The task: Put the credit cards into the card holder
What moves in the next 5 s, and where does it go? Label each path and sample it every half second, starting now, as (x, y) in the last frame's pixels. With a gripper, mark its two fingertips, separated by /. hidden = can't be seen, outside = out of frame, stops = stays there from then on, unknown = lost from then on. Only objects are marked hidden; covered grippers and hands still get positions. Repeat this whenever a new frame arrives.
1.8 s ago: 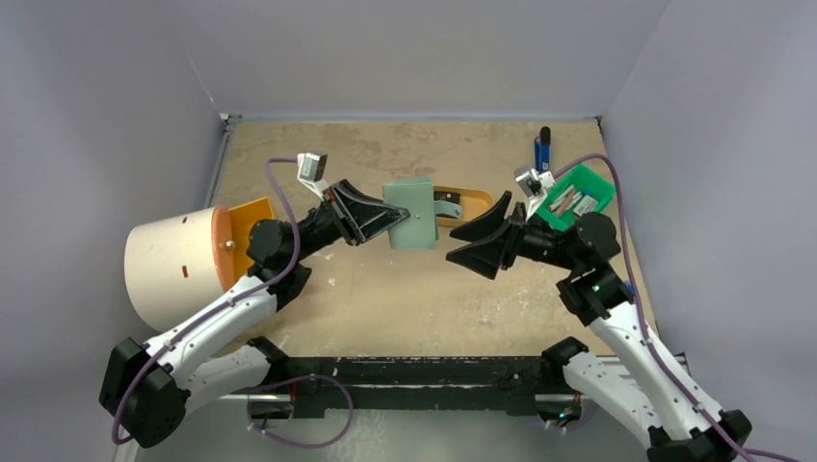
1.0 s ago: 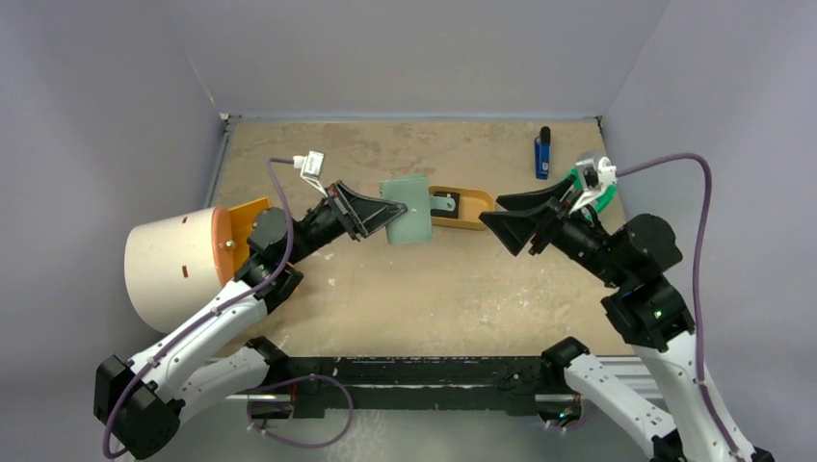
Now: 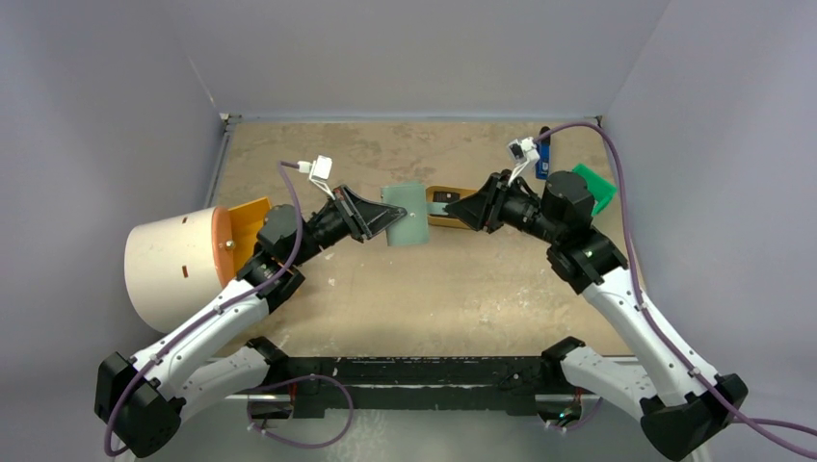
robot's right gripper: (447, 205)/(452, 203) (446, 208)/(448, 207) (447, 208)/(447, 208) (448, 214)/(448, 214) (442, 221)/(442, 221) (433, 221)/(433, 221) (429, 219)/(429, 219) (425, 221)/(425, 221) stops

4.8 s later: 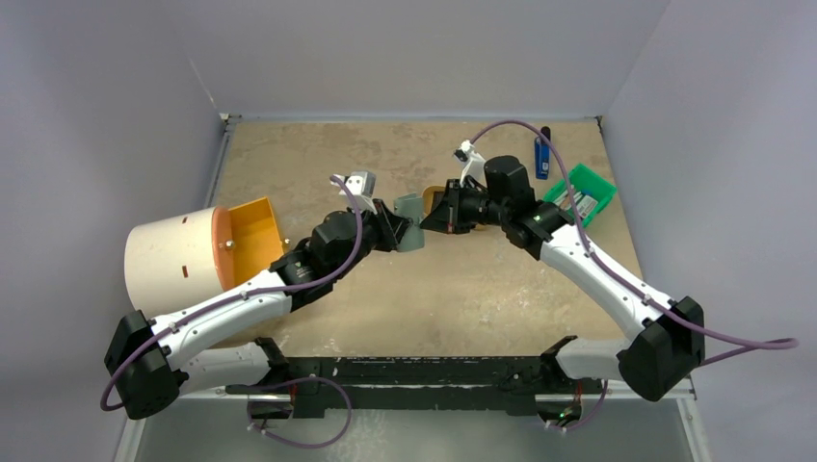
robot's left gripper: (408, 219)/(411, 220) (408, 220)/(411, 221) (409, 222)/(412, 222) (411, 225)/(413, 226) (413, 228)/(416, 229) (415, 230)/(418, 230) (417, 230)/(420, 230) (419, 230)/(422, 231) (409, 227)/(412, 227) (396, 218)/(398, 219) (394, 232)/(396, 234)
robot's right gripper: (421, 224)/(421, 224) (420, 226)/(420, 226) (419, 227)/(419, 227) (417, 230)/(417, 230) (419, 232)/(419, 232) (419, 233)/(419, 233) (420, 233)/(420, 233) (421, 233)/(421, 233) (414, 236)/(427, 232) (437, 236)/(454, 220) (432, 231)/(440, 207)

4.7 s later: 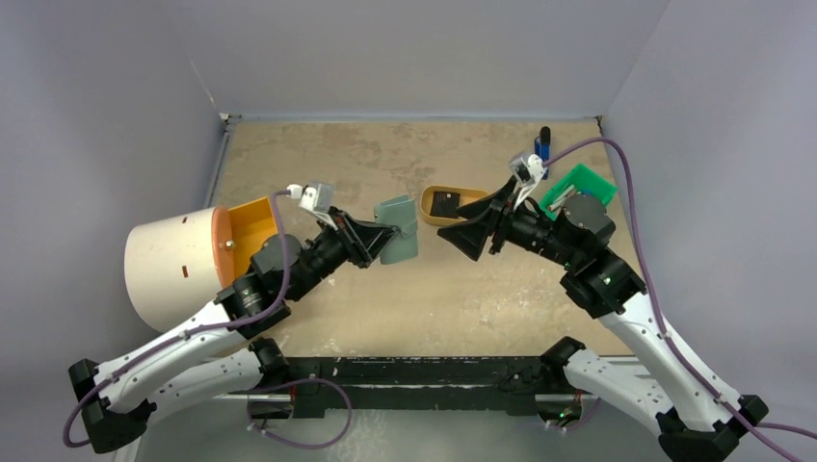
green card holder: (396, 230) (404, 240) (420, 252) (425, 255) (419, 255) (405, 213) (418, 204) (417, 199) (414, 206) stops
robot's left gripper: (395, 226)/(398, 227) (402, 237)/(403, 239) (420, 247)/(420, 249) (423, 249)/(423, 253) (421, 247)/(421, 248) (404, 204)/(405, 206) (419, 196)/(419, 197) (419, 193)/(419, 194) (415, 198)/(415, 199) (413, 199)/(412, 200) (414, 205)/(414, 209)
robot's right gripper: (439, 228)/(455, 209) (432, 240)/(430, 211) (438, 244)/(433, 221) (436, 236)/(436, 235) (432, 236)/(430, 231) (446, 254)/(447, 219) (433, 246)/(436, 212) (431, 231)/(431, 222) (433, 243)/(431, 211) (425, 232)/(423, 220) (422, 232)/(422, 228)

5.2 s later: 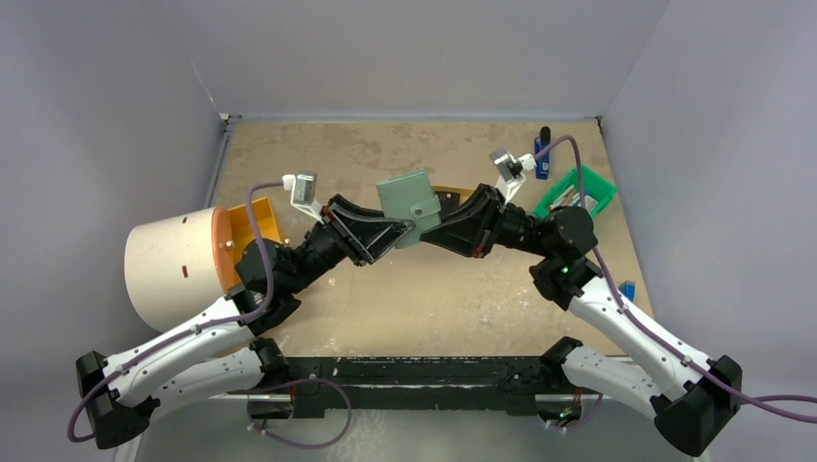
green card holder: (410, 209) (408, 202) (394, 202) (394, 216) (411, 241) (424, 252) (428, 253) (408, 255) (400, 257) stops
robot's left gripper: (412, 216)/(414, 221) (408, 226)/(410, 229) (402, 224)/(404, 225) (392, 237)/(396, 236) (398, 254)/(401, 255) (424, 272)/(427, 272) (423, 266)/(426, 265) (390, 267)/(402, 265) (375, 254)/(396, 252) (382, 257)/(397, 256) (381, 258)/(393, 257)
robot's right gripper: (421, 231)/(421, 229) (417, 227)/(417, 226) (418, 231)/(423, 220) (465, 228)/(492, 224) (463, 237)/(489, 234) (462, 243)/(487, 241) (457, 243)/(481, 241) (456, 244)/(479, 241) (455, 244)/(478, 242) (450, 245)/(473, 243) (447, 248)/(469, 245)

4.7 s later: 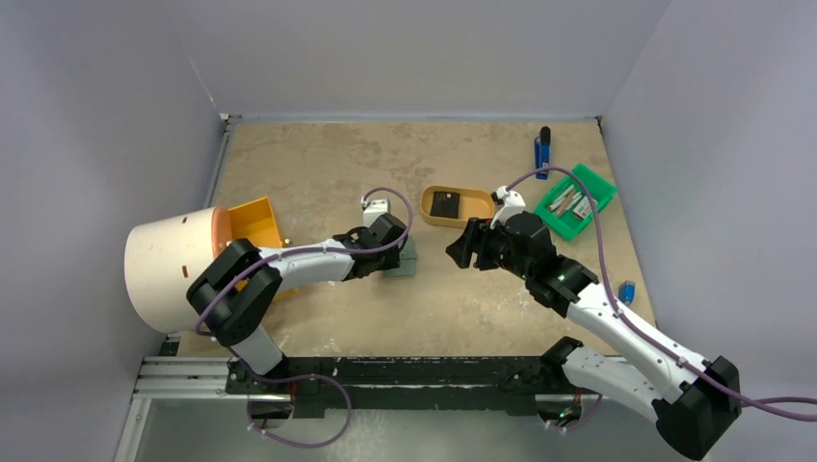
robot's left gripper: (380, 258)/(393, 257) (382, 258)/(393, 257) (368, 247)/(391, 244) (350, 217)/(378, 203) (339, 200)/(376, 193) (273, 130)/(317, 114) (260, 139)/(308, 129) (278, 134)/(325, 127) (314, 122)/(359, 116) (321, 118)/(364, 110) (313, 125)/(355, 117)
robot's right gripper: (448, 248)/(470, 246) (447, 248)/(469, 245) (451, 247)/(477, 244) (462, 219)/(497, 228) (462, 151)/(502, 157) (556, 86)/(612, 90) (518, 158)/(569, 146) (516, 153)/(563, 148) (560, 131)/(606, 140) (531, 131)/(579, 127) (572, 132)/(620, 138)

